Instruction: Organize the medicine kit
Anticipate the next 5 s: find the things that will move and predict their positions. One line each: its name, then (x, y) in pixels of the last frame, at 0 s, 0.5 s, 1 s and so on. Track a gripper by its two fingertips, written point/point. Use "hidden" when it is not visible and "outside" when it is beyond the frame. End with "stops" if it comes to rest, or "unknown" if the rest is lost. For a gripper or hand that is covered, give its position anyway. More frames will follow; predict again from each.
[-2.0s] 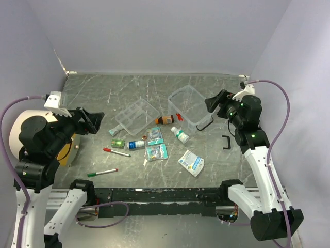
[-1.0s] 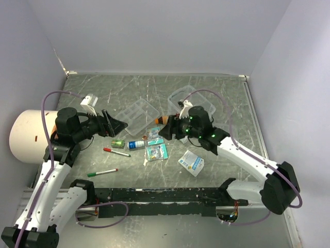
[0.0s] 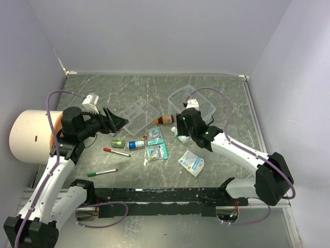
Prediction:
white bottle with green label: (180, 135) hidden (180, 135) (179, 136) (178, 137) (176, 126) (184, 108) (201, 114) (198, 114) (191, 113) hidden
clear box with red cross: (191, 107) (191, 107) (191, 107) (191, 107) (191, 107) (191, 107) (191, 107) (194, 111) stops
robot's left gripper: (118, 120)/(127, 121) (117, 120)/(127, 120) (117, 120)/(127, 121) (116, 120)/(127, 120) (115, 120)/(127, 121) (115, 121)/(126, 121) (113, 126)/(125, 126) stops
robot's right gripper: (179, 127)/(191, 125) (176, 137)/(186, 133) (173, 135)/(182, 131) (171, 134)/(178, 130) (171, 136)/(179, 132) (169, 122)/(176, 120) (185, 96)/(192, 101) (204, 108)/(210, 114) (203, 111)/(209, 116) (190, 109)/(196, 115) (184, 111)/(188, 116)

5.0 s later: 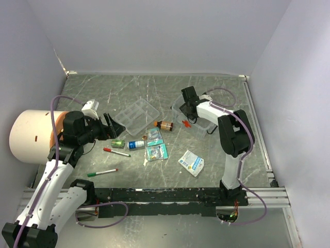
brown bottle with orange cap: (164, 125) (164, 125) (164, 125) (164, 125) hidden (164, 127) (164, 127) (164, 127) (163, 122) (167, 117) (181, 110)
robot's right gripper: (183, 111)/(188, 116) (178, 107)/(184, 115) (181, 99)/(190, 106) (160, 114)/(170, 111) (155, 128)/(163, 121) (157, 129)/(162, 121) (161, 130)/(165, 123) (161, 130)/(165, 123) (157, 119)/(164, 114) (161, 115)/(169, 114) (183, 105)/(190, 109)

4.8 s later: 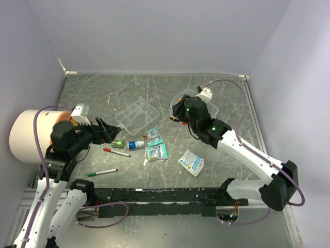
brown bottle with orange cap: (176, 111) (191, 108) (192, 108) (189, 109) (185, 115) (183, 117) (182, 117) hidden hidden (183, 117) (183, 117)
robot's left gripper: (106, 127)/(120, 128) (110, 131)/(124, 130) (115, 133)/(128, 132) (115, 133)/(128, 132) (116, 134)/(128, 133) (115, 134)/(128, 133) (114, 134)/(127, 133) (114, 135)/(127, 133) (117, 133)/(129, 131) (120, 131)/(132, 129) (120, 131)/(132, 129)
robot's right gripper: (175, 107)/(182, 110) (194, 102)/(200, 108) (194, 103)/(200, 108) (186, 107)/(192, 111) (183, 111)/(189, 116) (179, 113)/(186, 119) (183, 105)/(191, 112) (166, 109)/(176, 110) (173, 142)/(183, 143) (182, 159)/(192, 159) (182, 167)/(191, 165)

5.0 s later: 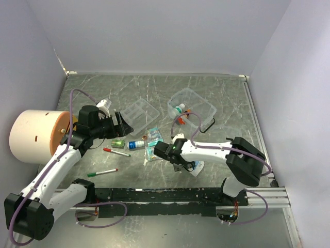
white and blue gauze packet: (191, 163) (190, 164) (162, 150) (155, 121) (186, 104) (195, 106) (195, 111) (193, 112) (192, 113) (192, 113) (193, 116)
robot's left gripper: (120, 131)/(133, 129) (121, 131)/(133, 129) (125, 131)/(137, 128) (133, 124)/(141, 121) (132, 123)/(141, 121) (128, 126)/(139, 125) stops
robot's right gripper: (182, 167)/(191, 165) (186, 165)/(186, 165) (162, 149)/(163, 149) (157, 123)/(157, 123) (192, 102)/(192, 102) (197, 106)/(197, 106) (196, 109)/(197, 110) (196, 109)/(197, 109) (191, 112)/(191, 113) (191, 113)/(192, 113) (194, 112)/(196, 115)

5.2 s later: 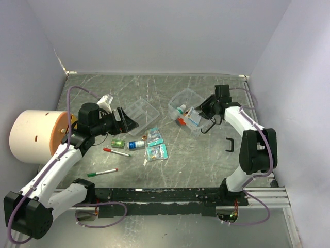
white bottle with green label: (179, 111) (179, 111) (179, 111) (179, 111) (179, 111) (179, 111) (179, 112) (178, 113) (176, 121) (173, 127) (172, 128)
brown bottle with orange cap: (183, 118) (183, 118) (183, 118) (183, 118) (183, 118) (184, 118) (183, 119) (183, 120) (182, 126) (181, 131) (180, 132)
white and blue gauze packet: (193, 117) (193, 117) (193, 117) (193, 118) (196, 120) (198, 121) (197, 121) (194, 120) (193, 119) (190, 117) (186, 113)
clear box with red cross: (192, 111) (192, 111) (192, 111) (192, 111) (192, 111) (192, 111) (191, 113) (191, 114) (190, 119) (189, 124) (188, 125)
robot's left gripper: (126, 126)/(137, 124) (126, 126)/(137, 124) (126, 126)/(137, 124) (126, 126)/(138, 124) (138, 117)/(150, 113) (159, 98)/(171, 96) (166, 100)/(176, 100) (170, 105)/(174, 106) (168, 117)/(172, 117) (162, 126)/(172, 126) (160, 108)/(174, 107)
robot's right gripper: (196, 109)/(199, 113) (188, 104)/(196, 108) (189, 112)/(193, 114) (192, 112)/(192, 112) (194, 118)/(195, 119) (198, 121)/(198, 121) (196, 120)/(196, 121) (195, 115)/(196, 115) (196, 114)/(196, 114) (193, 114)/(193, 114) (190, 109)/(191, 109)

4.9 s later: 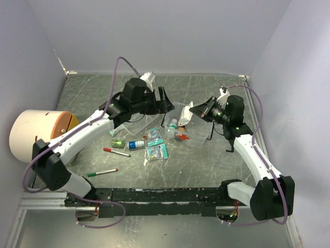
white and blue gauze packet: (186, 114) (185, 105) (184, 106) (189, 113) (198, 125) (195, 131) stops
robot's left gripper: (160, 109)/(174, 108) (166, 103)/(174, 99) (180, 105)/(180, 104) (184, 102)/(184, 102) (197, 124)/(197, 124) (189, 131)/(197, 133) (182, 115)/(194, 117) (143, 111)/(160, 112) (103, 110)/(119, 105) (100, 113)/(117, 109) (100, 114)/(116, 110)
robot's right gripper: (190, 109)/(191, 109) (193, 99)/(193, 99) (193, 101)/(192, 101) (204, 105)/(210, 112) (216, 117)/(224, 124) (215, 118)/(223, 125) (211, 118)/(219, 125) (178, 119)/(187, 121) (151, 145)/(159, 142) (154, 150)/(160, 149) (156, 150)/(158, 150)

